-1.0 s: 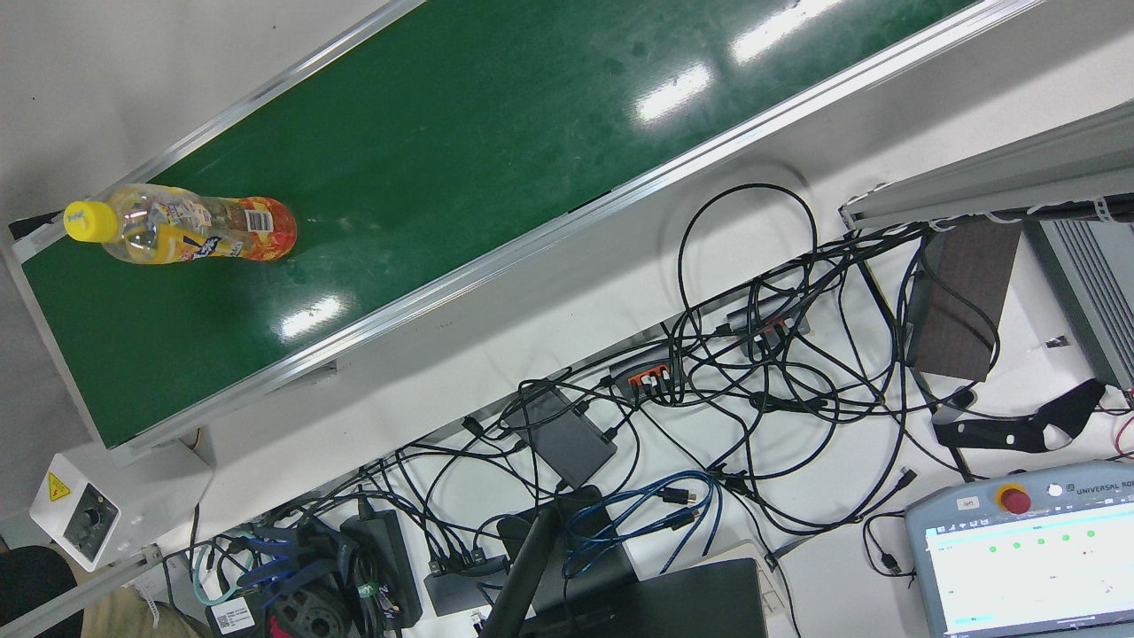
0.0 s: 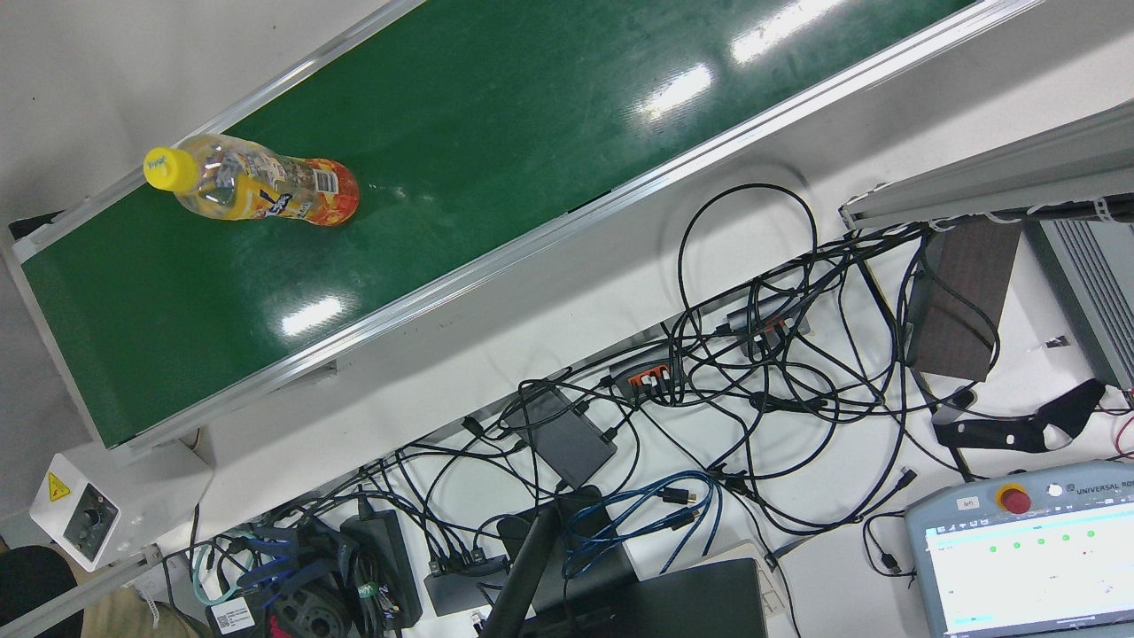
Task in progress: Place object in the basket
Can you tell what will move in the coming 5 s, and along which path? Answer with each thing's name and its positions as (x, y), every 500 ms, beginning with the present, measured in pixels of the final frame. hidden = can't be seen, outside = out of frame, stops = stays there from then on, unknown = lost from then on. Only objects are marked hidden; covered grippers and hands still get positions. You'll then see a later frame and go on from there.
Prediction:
plastic bottle with yellow cap: (253, 181) (295, 153) (339, 128) (383, 103) (430, 76) (479, 52) (528, 28) (579, 12) (632, 8) (684, 3) hidden

